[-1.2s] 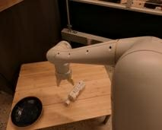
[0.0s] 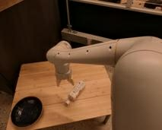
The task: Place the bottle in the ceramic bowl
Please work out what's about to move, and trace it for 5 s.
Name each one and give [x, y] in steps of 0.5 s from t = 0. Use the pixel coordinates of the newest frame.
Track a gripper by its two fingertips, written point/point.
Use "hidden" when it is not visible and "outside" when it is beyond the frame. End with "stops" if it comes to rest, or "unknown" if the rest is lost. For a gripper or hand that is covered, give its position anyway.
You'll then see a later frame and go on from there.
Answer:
white plastic bottle: [75, 93] [75, 93] [75, 93] [75, 93] [75, 93] [75, 93] [75, 93] [75, 93] [75, 93] [74, 91] [73, 90]
robot's right gripper: [58, 84]/[73, 83] [58, 84]/[73, 83] [58, 84]/[74, 83] [64, 80]/[79, 81] [69, 80]/[83, 84] [75, 86]/[88, 92] [71, 85]/[84, 91] [70, 85]/[83, 90] [70, 87]/[82, 92] [73, 90]/[78, 92] [72, 89]/[73, 89]

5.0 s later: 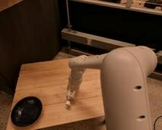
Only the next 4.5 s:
white plastic bottle: [73, 90] [55, 90] [37, 91] [24, 92] [21, 94] [22, 98] [22, 100] stops
robot's right gripper: [72, 89]/[73, 89] [59, 83]/[60, 83] [38, 85]/[39, 85] [25, 89]/[27, 88] [22, 92]/[23, 91] [22, 96]/[23, 95] [20, 100]/[26, 95] [20, 100]/[26, 95] [20, 100]/[26, 95] [18, 103]/[28, 93]

